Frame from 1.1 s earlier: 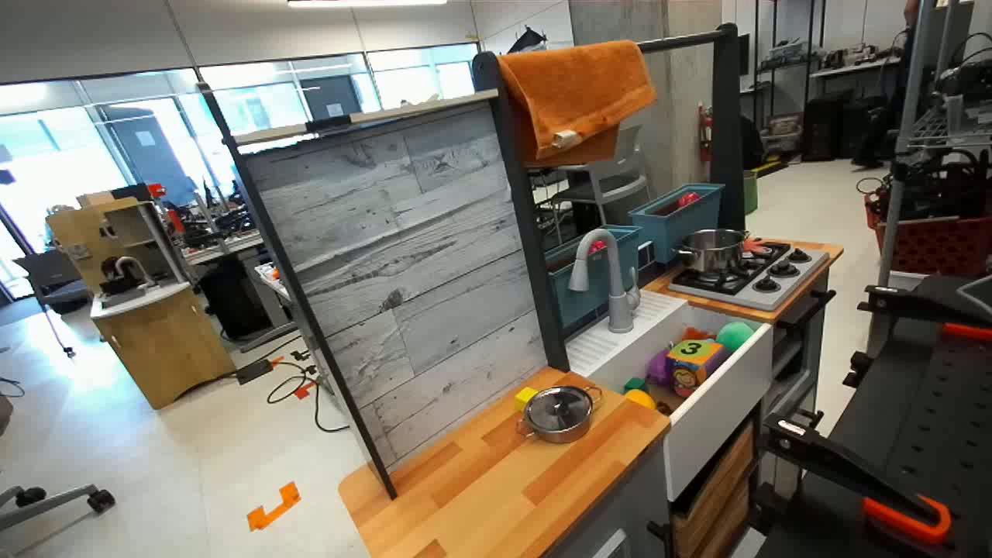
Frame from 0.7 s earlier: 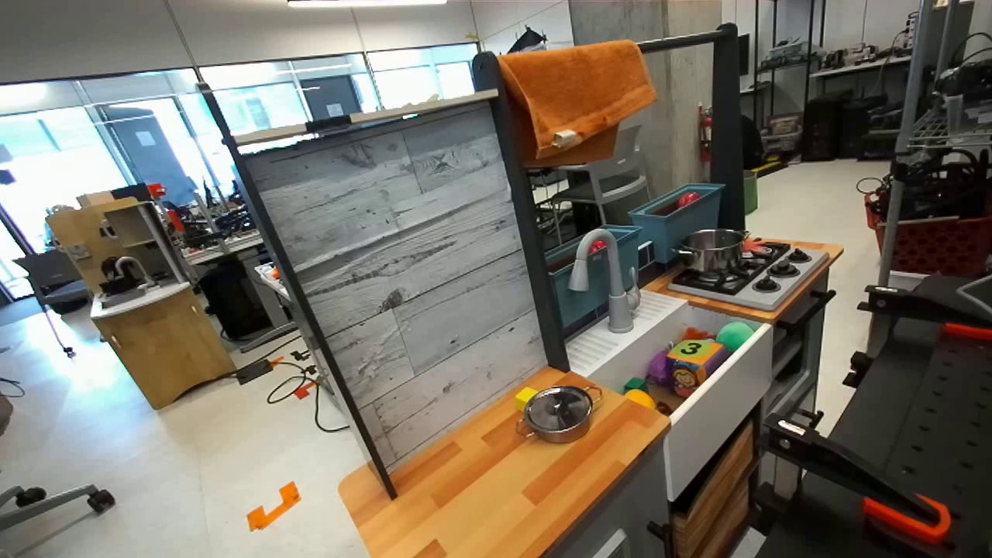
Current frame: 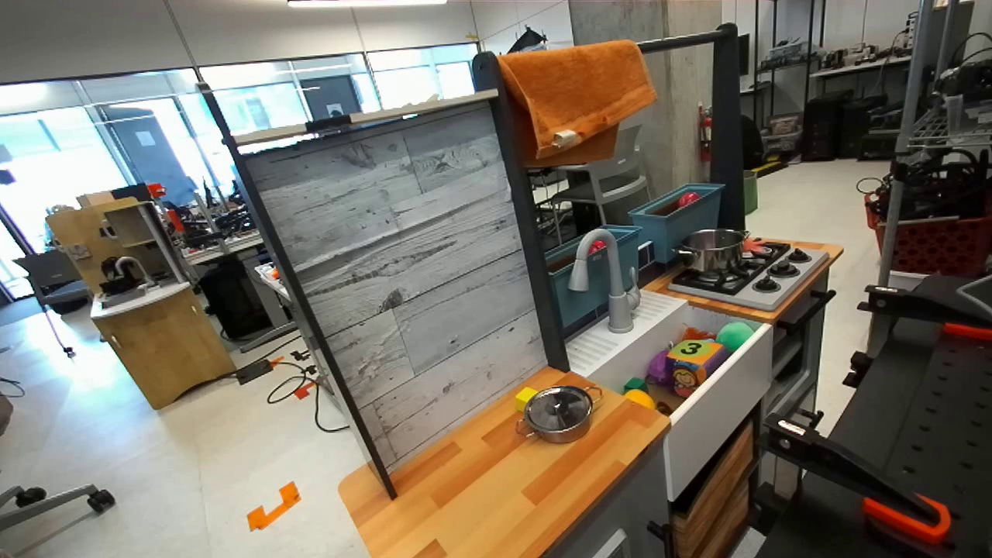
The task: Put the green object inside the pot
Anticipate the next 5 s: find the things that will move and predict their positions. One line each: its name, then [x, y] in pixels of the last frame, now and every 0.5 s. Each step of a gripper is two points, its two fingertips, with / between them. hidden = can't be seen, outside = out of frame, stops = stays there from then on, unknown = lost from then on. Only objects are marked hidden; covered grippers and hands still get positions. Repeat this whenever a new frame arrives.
gripper: outside outside [815, 91]/[778, 112] [722, 180]/[667, 192] [681, 226]/[629, 239] [700, 242]/[649, 260] [699, 239]/[651, 254] [699, 236]/[652, 250] [737, 283]/[690, 299] [755, 312]/[709, 330] [748, 314]/[702, 329]

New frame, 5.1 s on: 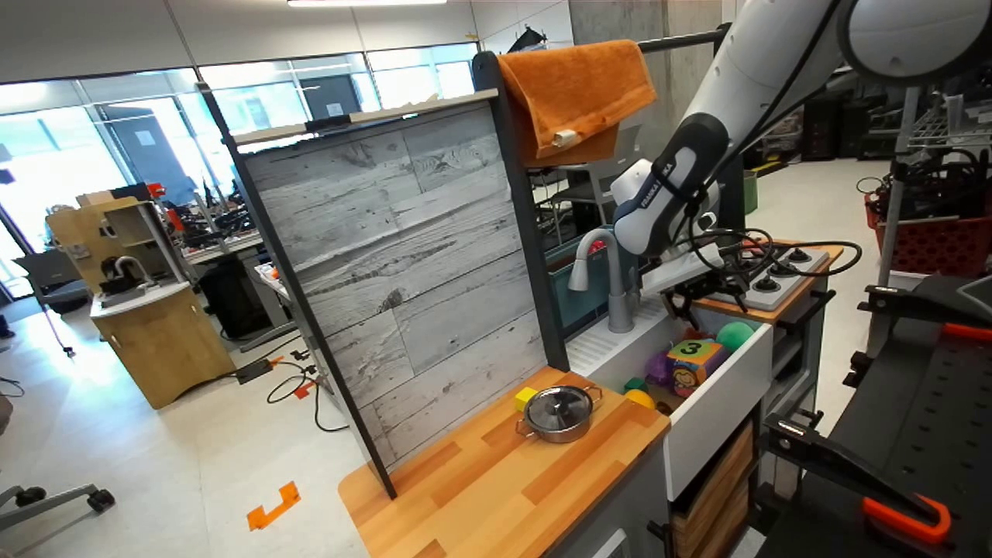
green ball: [735, 338] [735, 338] [735, 338] [735, 338] [718, 320] [700, 301] [715, 262] [708, 205] [708, 177] [706, 196] [703, 222]
gripper: [745, 312]/[700, 327] [746, 312]/[700, 326] [759, 324]/[713, 338] [749, 333]/[728, 339] [731, 327]/[723, 329] [696, 297]/[688, 300] [723, 258]/[715, 262] [712, 198]/[705, 201] [712, 167]/[706, 170] [726, 171]/[720, 173] [728, 175]/[705, 182]

